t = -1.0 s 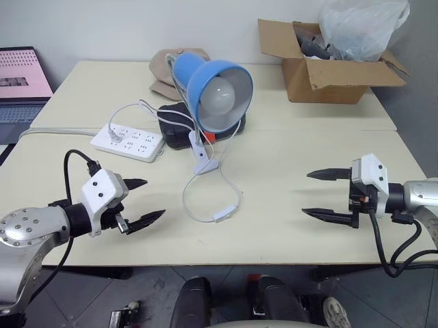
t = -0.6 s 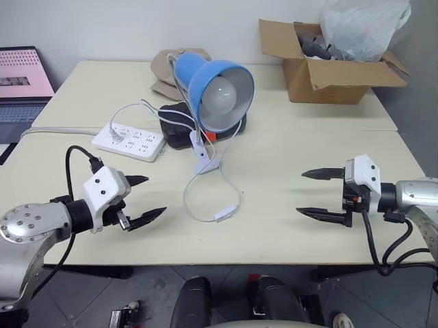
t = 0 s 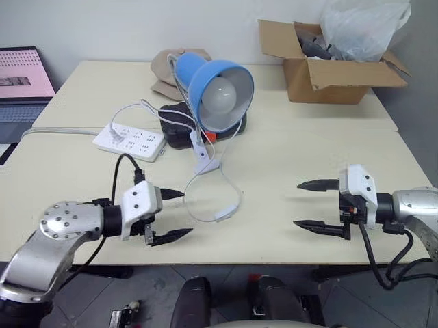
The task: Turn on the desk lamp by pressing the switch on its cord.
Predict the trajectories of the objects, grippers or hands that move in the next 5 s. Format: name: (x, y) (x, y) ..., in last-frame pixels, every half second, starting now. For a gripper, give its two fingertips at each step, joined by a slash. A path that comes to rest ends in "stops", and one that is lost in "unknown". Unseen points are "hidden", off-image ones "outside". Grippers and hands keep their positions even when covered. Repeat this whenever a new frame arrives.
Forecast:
white inline cord switch: (226, 213) (226, 213) (227, 212) (230, 203) (233, 192) (235, 198) (234, 198) (234, 197) (233, 196) (242, 189) (243, 188)
left gripper: (185, 195)/(193, 229) (208, 199)/(218, 229) (220, 201)/(227, 222) (226, 197)/(231, 212) (230, 189)/(234, 199) (231, 195)/(235, 203) (227, 192)/(230, 210) (231, 193)/(233, 203) (229, 193)/(232, 202) (237, 187)/(240, 196) (239, 186)/(241, 195)
right gripper: (296, 187)/(293, 221) (295, 187)/(289, 223) (293, 188)/(287, 223) (273, 182)/(267, 216) (247, 175)/(242, 208) (255, 173)/(248, 205) (266, 176)/(258, 208) (272, 182)/(264, 214) (274, 180)/(267, 217) (250, 171)/(245, 204) (247, 174)/(242, 204)

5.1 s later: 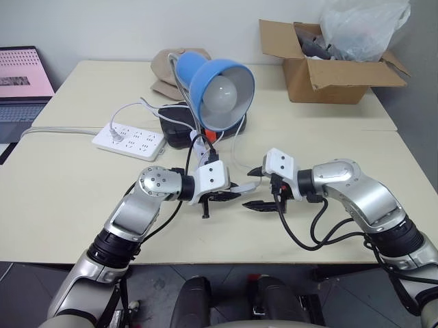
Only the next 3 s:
left gripper: (239, 186)/(242, 195) (239, 186)/(242, 195) (238, 187)/(240, 196) (238, 185)/(241, 193) (238, 181)/(241, 190) (230, 172)/(236, 192) (201, 167)/(214, 191)
right gripper: (246, 174)/(242, 204) (245, 181)/(243, 197) (244, 183)/(243, 196) (251, 176)/(248, 200) (283, 185)/(273, 218) (290, 186)/(278, 217) (295, 174)/(283, 205)

